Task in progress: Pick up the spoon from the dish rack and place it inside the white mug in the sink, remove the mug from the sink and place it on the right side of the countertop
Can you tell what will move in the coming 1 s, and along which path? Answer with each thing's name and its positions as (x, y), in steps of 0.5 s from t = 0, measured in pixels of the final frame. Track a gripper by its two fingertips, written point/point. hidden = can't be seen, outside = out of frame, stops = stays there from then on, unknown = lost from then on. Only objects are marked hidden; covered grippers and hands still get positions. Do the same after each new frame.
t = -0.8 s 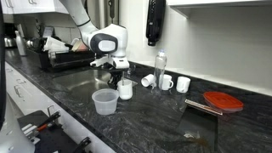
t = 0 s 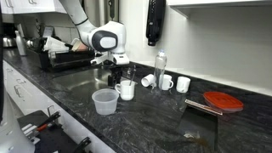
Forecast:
gripper: (113, 91)/(118, 85) (104, 86)/(108, 80) (98, 85)/(100, 79)

